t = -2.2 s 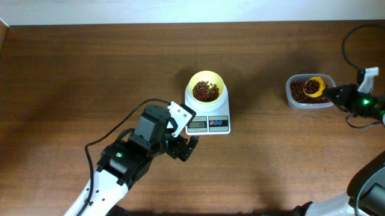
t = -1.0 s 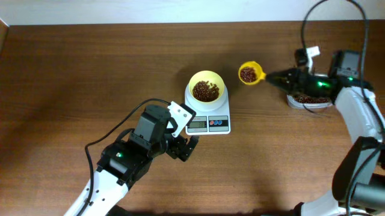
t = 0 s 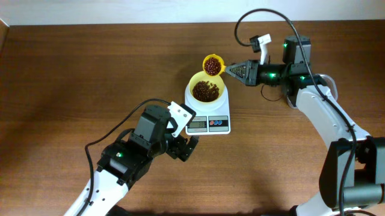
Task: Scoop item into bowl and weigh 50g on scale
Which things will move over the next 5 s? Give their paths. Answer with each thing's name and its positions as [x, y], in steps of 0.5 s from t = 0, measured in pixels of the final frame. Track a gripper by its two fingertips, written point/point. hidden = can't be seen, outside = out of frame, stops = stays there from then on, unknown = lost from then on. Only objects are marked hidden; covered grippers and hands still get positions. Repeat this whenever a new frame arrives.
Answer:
yellow scoop: [217, 66] [217, 65] [217, 65] [216, 66] [213, 71] [220, 72] [260, 66] [301, 61] [326, 61] [327, 66] [329, 68]
robot's right gripper: [227, 69]/[227, 69] [227, 69]/[227, 69] [227, 69]/[227, 69] [227, 69]/[227, 69] [224, 73]/[224, 73] [224, 74]/[224, 74] [236, 65]/[236, 65] [313, 56]/[313, 56] [334, 67]/[334, 67] [337, 79]/[337, 79] [337, 81]/[337, 81]

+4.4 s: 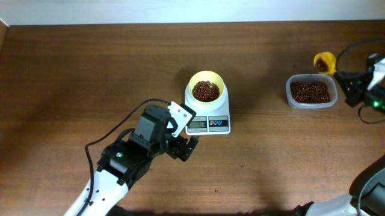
yellow scoop: [327, 65] [328, 68] [330, 70] [269, 60] [228, 59] [215, 73] [209, 81] [207, 83] [204, 87] [201, 90] [205, 86]
robot's right gripper: [335, 74]/[335, 74] [337, 81]/[337, 81] [338, 80]/[338, 80] [267, 66]/[267, 66] [237, 53]/[237, 53] [216, 81]/[216, 81] [215, 82]/[215, 82] [213, 86]/[213, 86] [210, 90]/[210, 90] [205, 93]/[205, 93] [213, 86]/[213, 86]

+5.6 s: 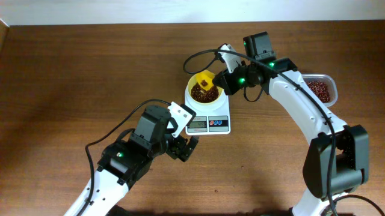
yellow scoop: [208, 80] [210, 78] [213, 77] [212, 78] [215, 80] [243, 79] [270, 77] [294, 78] [313, 81] [312, 90] [313, 95]
robot's right gripper: [214, 81]/[214, 81] [218, 73]/[218, 73] [220, 72]/[220, 72] [217, 80]/[217, 80] [216, 80]/[216, 80] [215, 81]/[216, 81] [244, 66]/[244, 66] [329, 84]/[329, 84] [326, 76]/[326, 76] [318, 90]/[318, 90] [302, 78]/[319, 92]

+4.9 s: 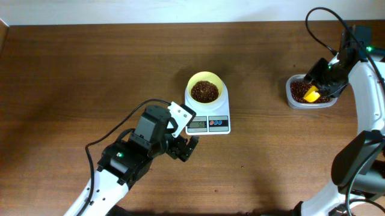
yellow scoop: [313, 94] [312, 98] stops
robot's left gripper: [171, 121]/[197, 139] [171, 121]/[197, 139] [171, 121]/[197, 139] [171, 121]/[197, 139] [171, 121]/[197, 139] [171, 121]/[197, 139] [171, 121]/[197, 139] [171, 121]/[197, 139] [185, 115]/[212, 125] [179, 125]/[208, 128] [181, 131]/[209, 132]
robot's right gripper: [305, 80]/[316, 89] [299, 85]/[323, 103] [300, 90]/[330, 94] [309, 80]/[341, 80] stops

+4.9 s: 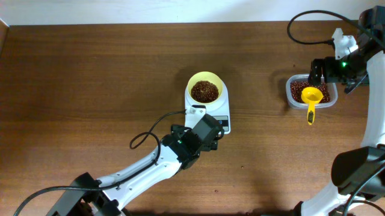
robot's left gripper: [181, 131]/[210, 132] [181, 131]/[209, 132] [181, 131]/[209, 132] [173, 127]/[202, 131] [150, 123]/[179, 126] [124, 127]/[155, 130] [115, 131]/[147, 133] [110, 131]/[142, 133] stops
robot's right gripper: [309, 80]/[342, 81] [309, 80]/[342, 81] [309, 80]/[342, 81] [309, 80]/[342, 81] [309, 80]/[342, 80] [309, 80]/[342, 81] [309, 80]/[342, 81] [309, 80]/[342, 81] [309, 80]/[342, 81] [312, 66]/[345, 65] [301, 59]/[337, 55]

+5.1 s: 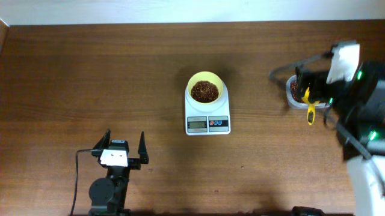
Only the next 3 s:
robot's right gripper: [297, 68]/[333, 64] [288, 114]/[323, 111] [283, 129]/[315, 129] stops

